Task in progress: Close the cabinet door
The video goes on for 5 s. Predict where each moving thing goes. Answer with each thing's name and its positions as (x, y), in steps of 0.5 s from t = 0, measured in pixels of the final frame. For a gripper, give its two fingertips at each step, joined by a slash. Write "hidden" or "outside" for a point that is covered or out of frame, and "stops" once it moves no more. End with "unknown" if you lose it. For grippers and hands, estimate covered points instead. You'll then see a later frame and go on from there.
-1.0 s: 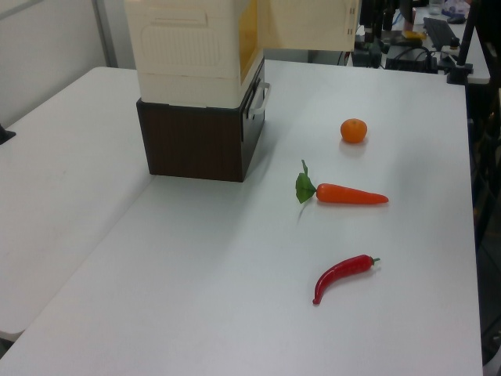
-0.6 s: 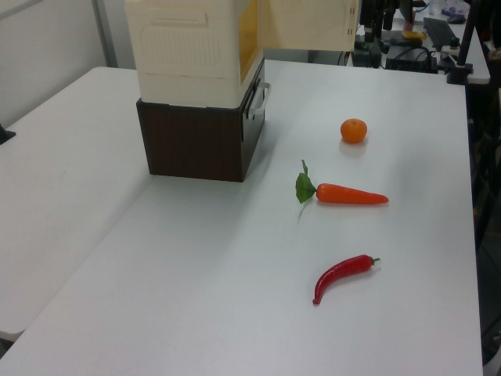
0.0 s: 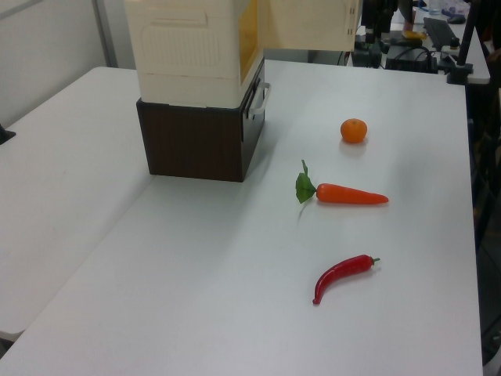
cream cabinet door: (309, 14) (309, 14) (309, 14) (309, 14) (309, 14) (309, 14) (307, 19) (295, 26) (272, 32) (257, 34) (252, 34)
gripper: (386, 32)/(370, 43) (390, 37)/(385, 41) (412, 29)/(412, 30) (419, 25)/(419, 25) (386, 21)/(387, 21) (361, 19)/(361, 20) (335, 23)/(335, 23) (316, 39)/(316, 39) (297, 51)/(297, 52) (266, 53)/(266, 53) (245, 54)/(245, 54)

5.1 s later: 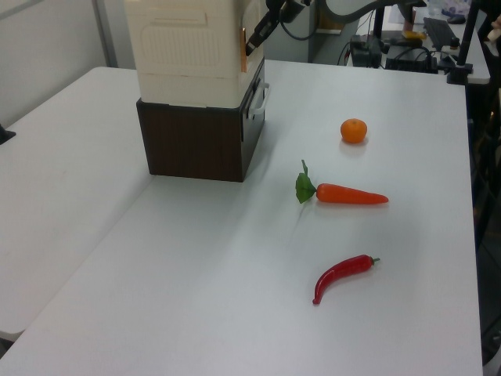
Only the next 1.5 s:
gripper: (245, 53)/(245, 53) (266, 51)/(265, 51) (337, 53)/(337, 53) (374, 57)/(363, 62)

